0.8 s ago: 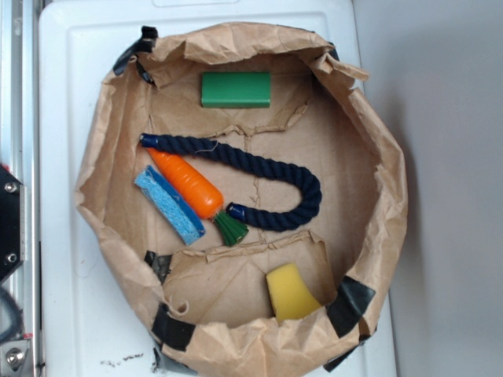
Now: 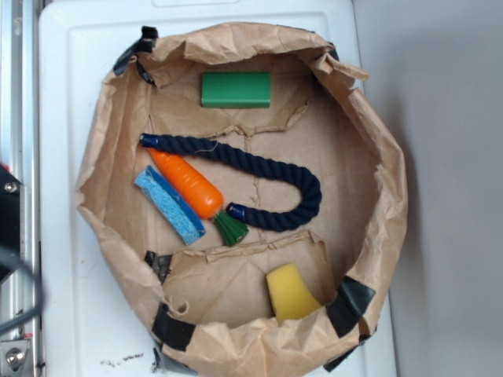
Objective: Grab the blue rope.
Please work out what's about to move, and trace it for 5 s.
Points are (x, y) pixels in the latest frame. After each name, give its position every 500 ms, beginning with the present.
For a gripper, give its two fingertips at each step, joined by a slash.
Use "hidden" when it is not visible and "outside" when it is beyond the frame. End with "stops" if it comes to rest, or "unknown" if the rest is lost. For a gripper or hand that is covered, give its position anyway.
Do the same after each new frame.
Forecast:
robot's right gripper: outside (76, 176)/(76, 302) (225, 220)/(199, 319) (235, 229)/(205, 325) (242, 226)/(214, 318) (268, 225)/(252, 304) (270, 233)/(266, 307) (261, 227)/(258, 299) (244, 197)/(236, 268) (250, 194)/(245, 263) (258, 204)/(255, 273)

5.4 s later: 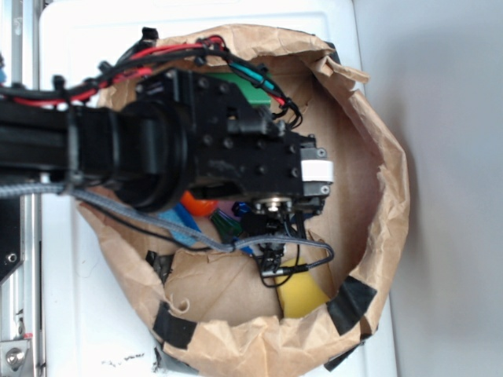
dark blue rope: (256, 177) (256, 177) hidden hidden hidden (259, 181) (259, 181) (261, 180) (267, 183) (274, 185) (276, 183)
yellow sponge: (303, 293) (299, 294) (299, 294) (302, 293) (306, 293) (309, 292) (305, 292) (305, 292) (315, 290) (326, 287) (330, 280)
robot's right gripper: (264, 209)/(263, 278) (250, 214)/(245, 288) (251, 226)/(244, 301) (257, 244)/(248, 314) (268, 247)/(258, 314) (276, 254)/(266, 321) (255, 240)/(242, 309) (263, 220)/(251, 289) (273, 227)/(267, 295) (277, 239)/(282, 305) (285, 250)/(289, 287)

